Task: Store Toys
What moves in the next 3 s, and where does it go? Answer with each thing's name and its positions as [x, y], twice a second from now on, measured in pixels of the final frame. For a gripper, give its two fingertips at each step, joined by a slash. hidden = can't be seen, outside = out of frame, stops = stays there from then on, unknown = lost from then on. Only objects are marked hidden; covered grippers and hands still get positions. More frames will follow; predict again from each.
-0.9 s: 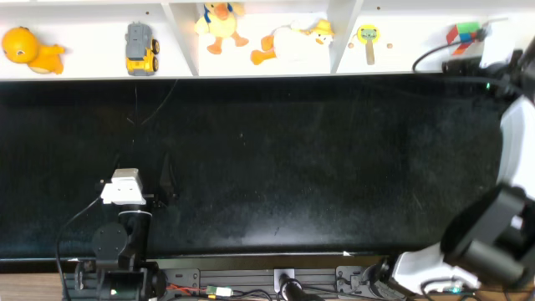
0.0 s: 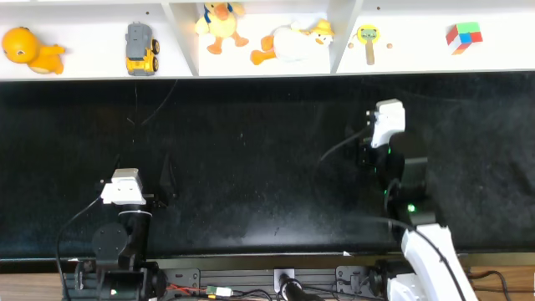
robot's right gripper: [351, 125]/[393, 117] [358, 144]/[400, 143] [356, 157]/[397, 156] [360, 153]/[403, 152] [374, 149]/[420, 150] stops

